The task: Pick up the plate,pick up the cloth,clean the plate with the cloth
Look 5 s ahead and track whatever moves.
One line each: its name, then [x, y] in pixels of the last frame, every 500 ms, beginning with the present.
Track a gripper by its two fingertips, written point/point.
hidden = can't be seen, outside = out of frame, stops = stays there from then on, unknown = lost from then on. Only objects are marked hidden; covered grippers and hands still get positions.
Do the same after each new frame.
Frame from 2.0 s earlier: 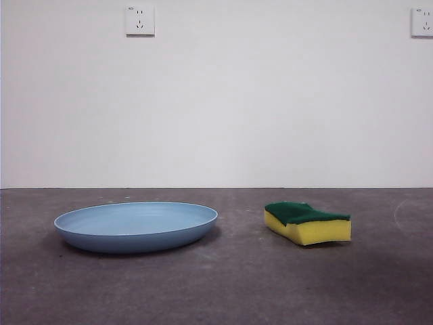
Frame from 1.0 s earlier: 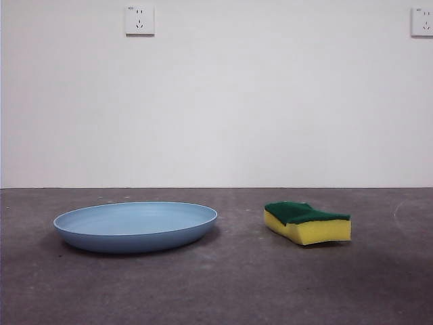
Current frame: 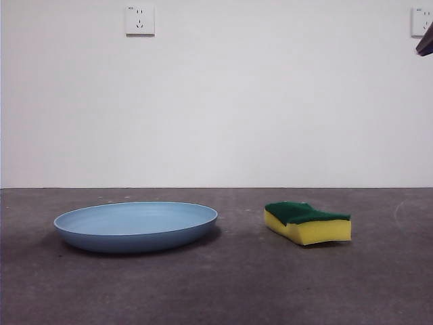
blue plate: [136, 227] [136, 227] [136, 227] [136, 227] [136, 227] [136, 227] [136, 226] [131, 208] [116, 137] [106, 138] [101, 146]
yellow and green sponge: [308, 223] [308, 223] [308, 223] [308, 223] [308, 223] [308, 223] [308, 223] [308, 223] [308, 223] [304, 223] [287, 220]
left gripper: outside [15, 99]/[4, 108] [38, 97]/[0, 119] [55, 158]/[11, 179] [83, 199]/[41, 217] [91, 220]/[54, 232] [80, 224]/[67, 229] [74, 199]/[64, 199] [58, 128]/[48, 127] [49, 125]/[40, 125] [44, 131]/[34, 131]
right gripper: [417, 49]/[421, 55] [415, 53]/[419, 57] [403, 43]/[407, 47] [403, 43]/[407, 47] [403, 43]/[407, 47] [402, 43]/[407, 47] [395, 46]/[407, 54] [359, 77]/[399, 100] [300, 165]/[337, 166] [284, 221]/[316, 213] [283, 217]/[290, 212]

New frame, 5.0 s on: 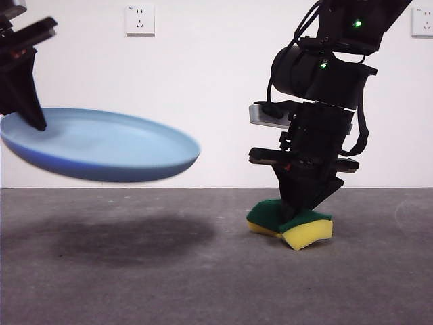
blue plate: [100, 144] [135, 182] [176, 169] [195, 159] [210, 139] [208, 146] [188, 167] [146, 217] [138, 231] stops
yellow and green sponge: [290, 224] [225, 136] [190, 170] [243, 156] [190, 130] [216, 134] [205, 126] [253, 25] [306, 36] [303, 179] [307, 217]
left gripper: [43, 129]/[33, 129] [78, 157]/[67, 155] [116, 144]/[105, 142] [130, 138]/[119, 137] [140, 120]/[129, 120] [136, 133]/[126, 132] [123, 146]/[112, 144] [97, 201]/[87, 199] [107, 204]/[67, 202] [118, 63]/[72, 79] [111, 45]/[64, 64]
right gripper: [286, 222]/[293, 217] [224, 129]/[232, 129] [190, 163]/[198, 162] [241, 153]/[248, 151] [188, 127]/[196, 127] [213, 133]/[220, 132] [205, 123]/[213, 123] [255, 22]/[263, 22] [307, 30]/[314, 29] [302, 173]/[310, 171] [292, 211]/[319, 204]

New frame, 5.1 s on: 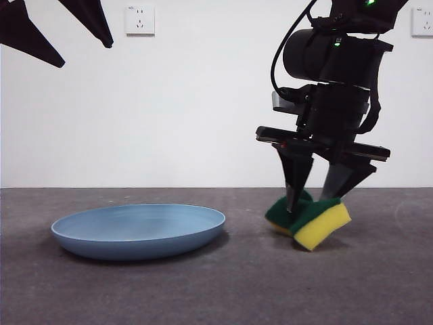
yellow and green sponge: [308, 219] [319, 224] stops
left gripper: [110, 46]/[62, 65] [104, 50]/[61, 67] [99, 53]/[64, 66] outside [42, 0]/[34, 2] [38, 13]/[33, 19] outside outside outside outside outside
right gripper: [291, 213]/[321, 205] [290, 173]/[333, 175] [307, 106]/[334, 111] outside [388, 18]/[393, 24] stops

